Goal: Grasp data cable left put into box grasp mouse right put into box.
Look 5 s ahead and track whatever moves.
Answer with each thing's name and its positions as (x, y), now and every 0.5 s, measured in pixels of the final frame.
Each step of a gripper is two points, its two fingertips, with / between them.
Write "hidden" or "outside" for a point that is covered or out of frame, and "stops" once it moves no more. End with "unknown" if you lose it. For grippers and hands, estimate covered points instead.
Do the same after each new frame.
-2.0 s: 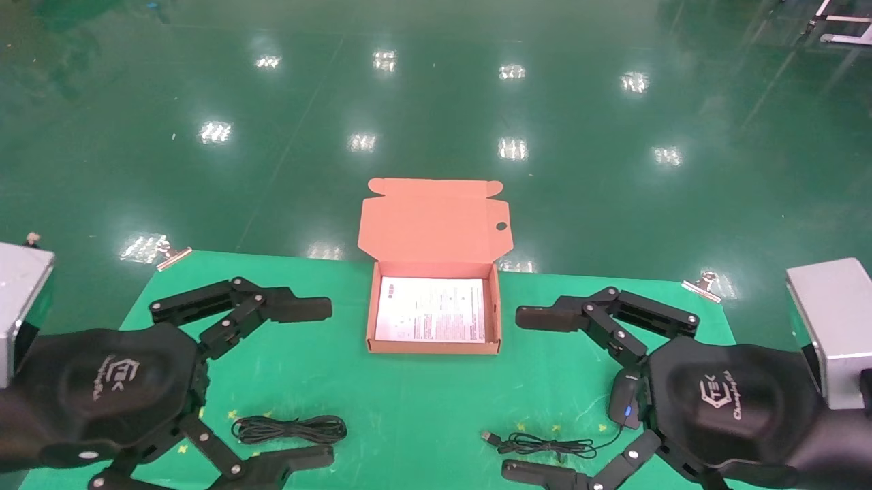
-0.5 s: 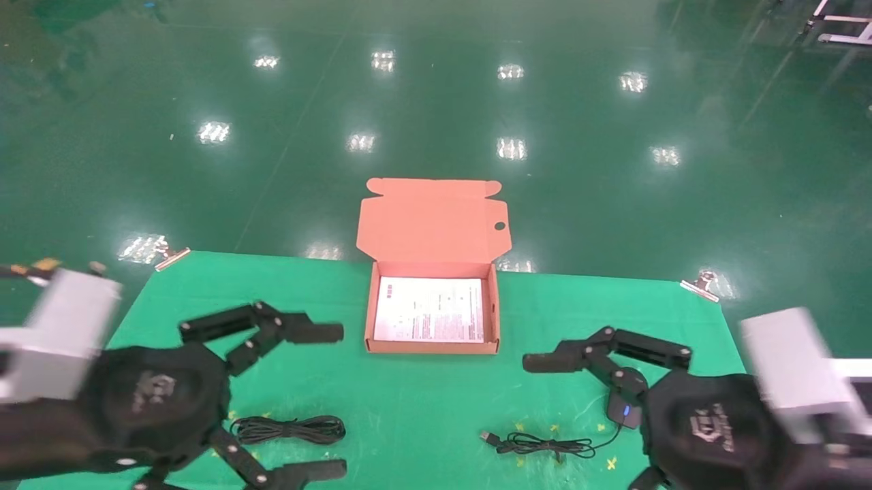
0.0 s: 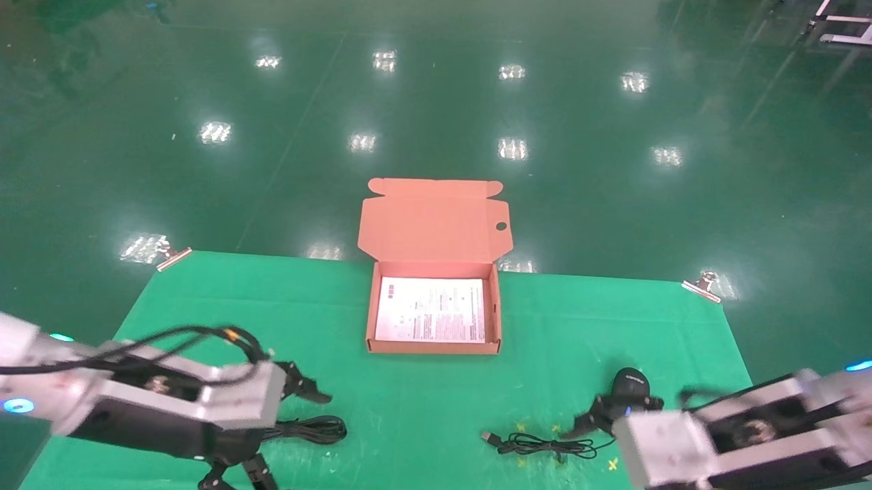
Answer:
bundled black data cable: (289, 430) (289, 430) (289, 430) (289, 430) (289, 430) (289, 430) (289, 430) (290, 424) (294, 410) (300, 377) (318, 278)
black wired mouse: (628, 399) (628, 399) (628, 399) (628, 399) (628, 399) (628, 399) (628, 399) (627, 398) (625, 397) (610, 376) (543, 271)
robot's left gripper: outside/(331, 415) outside/(290, 427) (272, 479)/(282, 420) (278, 470)/(282, 415) (279, 467)/(282, 414) (279, 465)/(281, 413) (281, 460)/(283, 418) (284, 448)/(285, 431) (286, 439)/(286, 432) (293, 378)/(293, 372) (308, 288)/(308, 282)
robot's right gripper: outside/(565, 455) outside/(612, 453) outside/(599, 430) (599, 482)/(573, 425) (586, 479)/(560, 425) (582, 472)/(557, 420) (578, 468)/(559, 429) (571, 457)/(564, 442) (568, 447)/(566, 443) (574, 352)/(572, 349) (531, 213)/(530, 209)

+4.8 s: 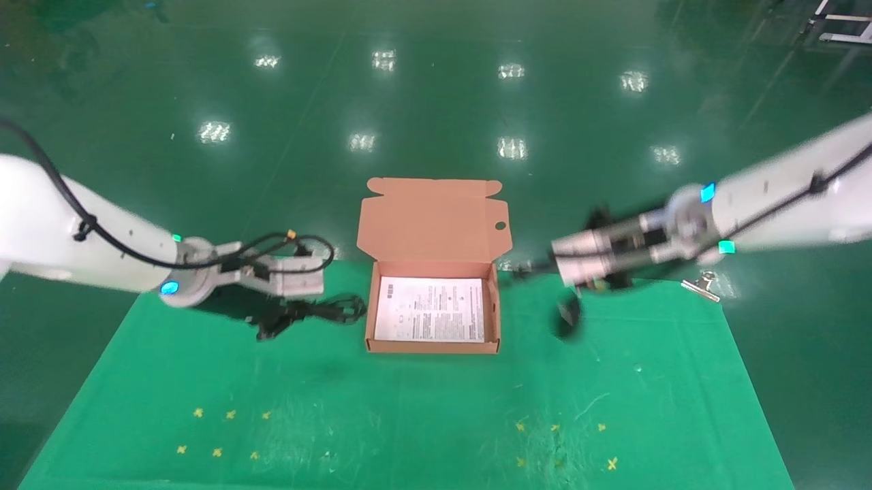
bundled black data cable: (308, 310) (332, 230) (335, 193) (305, 211) (274, 230) (262, 237) (262, 237) (262, 237) (271, 238) (338, 265) (394, 286)
black wired mouse: (568, 314) (505, 206) (435, 177) (435, 226) (436, 274) (419, 305) (426, 317) (426, 327) stops
robot's left gripper: (300, 321)/(300, 316) (320, 246)/(320, 241) (320, 210)/(320, 204) (291, 227)/(291, 222) (250, 247)/(250, 241) (245, 249)/(245, 243) (245, 249)/(244, 243) (245, 249)/(245, 243) (265, 259)/(265, 254) (330, 286)/(330, 281) (389, 300)/(389, 295)
robot's right gripper: (560, 264)/(559, 261) (483, 161)/(482, 158) (440, 131)/(439, 127) (430, 156)/(429, 153) (421, 203)/(420, 200) (408, 254)/(407, 251) (432, 261)/(432, 258) (444, 277)/(445, 274) (452, 283)/(453, 277) (487, 278)/(492, 257) (541, 274)/(552, 232)

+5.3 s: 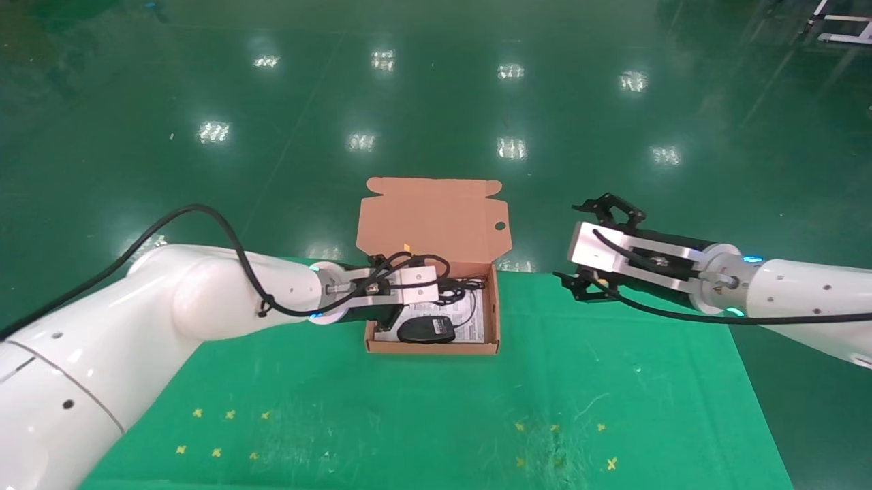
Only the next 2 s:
bundled black data cable: (418, 291) (429, 294) (432, 306) stops
robot's left gripper: (406, 301)/(406, 297) (414, 303)/(414, 298) (413, 289)/(412, 277) (410, 281)/(403, 248) (413, 332)/(397, 285)
robot's right gripper: (563, 273)/(576, 223) (578, 277)/(593, 223) (579, 265)/(593, 209) (570, 257)/(580, 198) (536, 300)/(551, 241)

